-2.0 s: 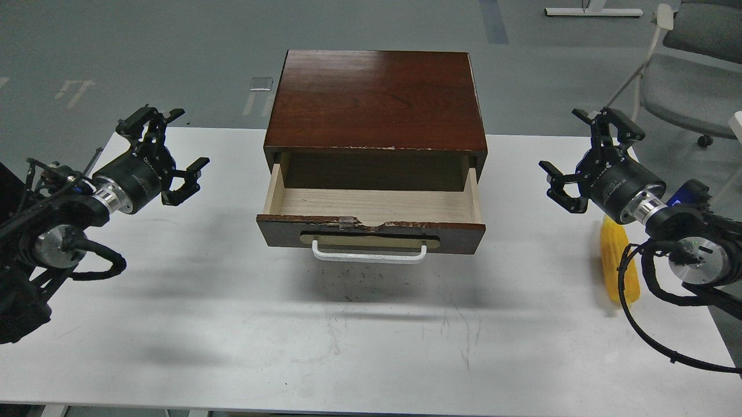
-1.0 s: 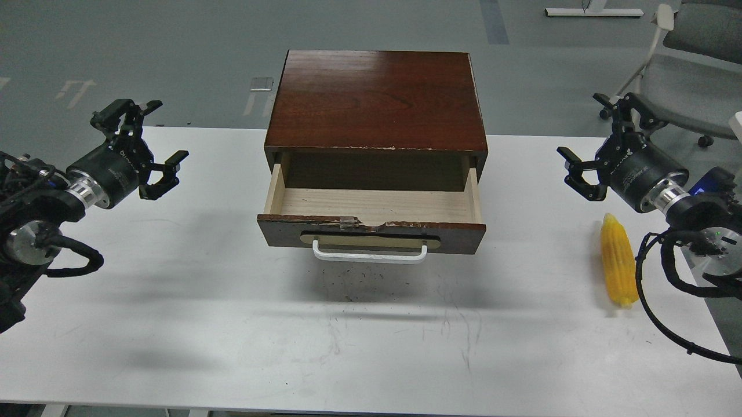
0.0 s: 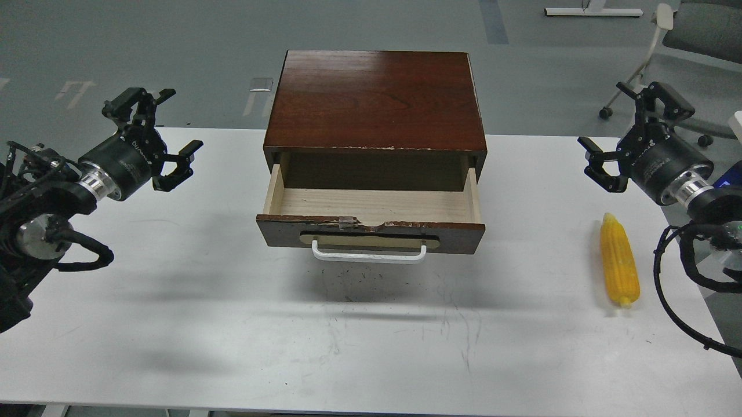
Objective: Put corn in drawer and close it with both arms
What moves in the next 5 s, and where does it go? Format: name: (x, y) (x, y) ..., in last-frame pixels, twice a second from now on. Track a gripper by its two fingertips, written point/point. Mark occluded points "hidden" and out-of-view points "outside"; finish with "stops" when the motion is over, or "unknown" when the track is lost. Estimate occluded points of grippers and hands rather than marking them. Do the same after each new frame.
yellow corn cob: (619, 261) (619, 261) (619, 261) (604, 251) (532, 189) (429, 129) (376, 152) (362, 186) (365, 204) stops
robot's left gripper: (166, 88)/(193, 135) (167, 95)/(194, 142) (176, 93)/(203, 140) (164, 90)/(191, 138) (169, 94)/(196, 141) (168, 98)/(195, 144) (160, 98)/(186, 145) (148, 101)/(175, 148) stops
robot's right gripper: (624, 89)/(586, 138) (623, 154)/(627, 194) (604, 227)/(643, 238) (598, 226)/(598, 226) (566, 120)/(566, 120) (423, 15)/(423, 15) (349, 151)/(349, 151) (335, 182)/(338, 168) (346, 197)/(357, 143) (324, 134)/(351, 94) outside/(502, 52)

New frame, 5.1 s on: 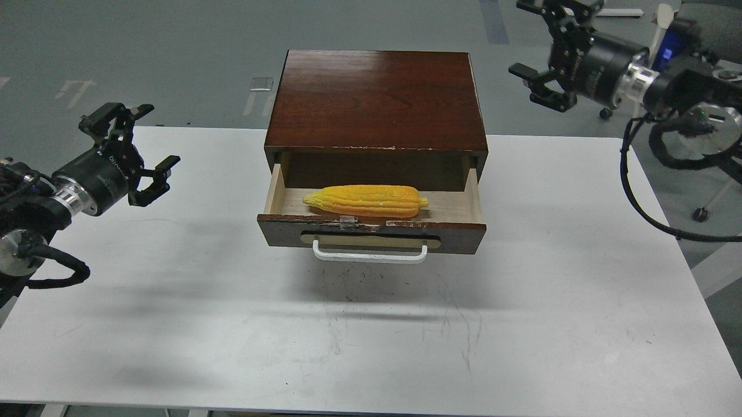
robot's left gripper: (145, 103)/(172, 150) (145, 95)/(174, 142) (110, 75)/(145, 123) (99, 45)/(102, 87) outside (292, 87)/(292, 87) (350, 272)/(350, 272) (389, 284)/(389, 284) (390, 294)/(390, 294) (380, 279)/(380, 279) (369, 262)/(369, 262)
robot's right gripper: (540, 20)/(526, 78) (608, 110)/(584, 158) (598, 110)/(574, 157) (596, 112)/(573, 159) (598, 121)/(575, 167) (605, 138)/(583, 182) (604, 152)/(585, 195) (601, 156)/(582, 199) (607, 162)/(588, 204) stops

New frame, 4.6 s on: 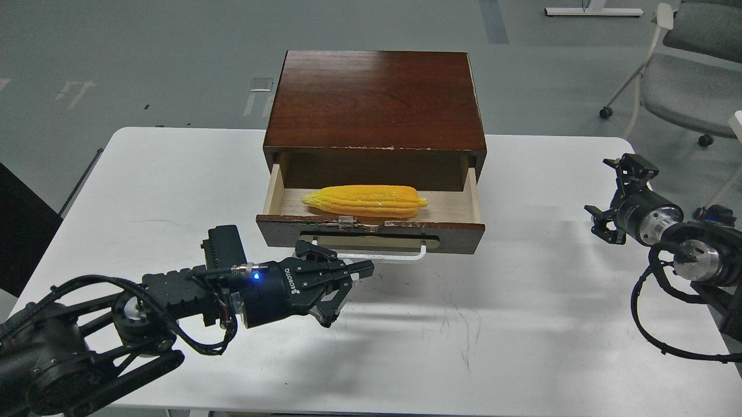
yellow corn cob: (365, 202) (365, 202) (365, 202) (365, 201) (366, 188) (367, 175) (368, 166) hidden hidden hidden hidden
wooden drawer with white handle: (371, 212) (371, 212) (371, 212) (371, 211) (372, 197) (373, 185) (374, 174) (374, 167) stops
robot's left gripper: (374, 269)/(374, 269) (368, 261)/(368, 261) (368, 270)/(368, 270) (360, 265)/(360, 265) (364, 244)/(364, 244) (374, 219)/(374, 219) (375, 214)/(375, 214) (379, 200)/(379, 200) (380, 192)/(380, 192) (408, 222)/(382, 178) (272, 41)/(261, 64)
robot's right gripper: (610, 164)/(591, 206) (612, 164)/(592, 206) (612, 168)/(592, 209) (612, 170)/(592, 212) (611, 174)/(592, 216) (612, 179)/(593, 220) (614, 181)/(595, 222) (615, 186)/(596, 227) (615, 186)/(596, 227) (631, 163)/(607, 204) (639, 75)/(599, 119)

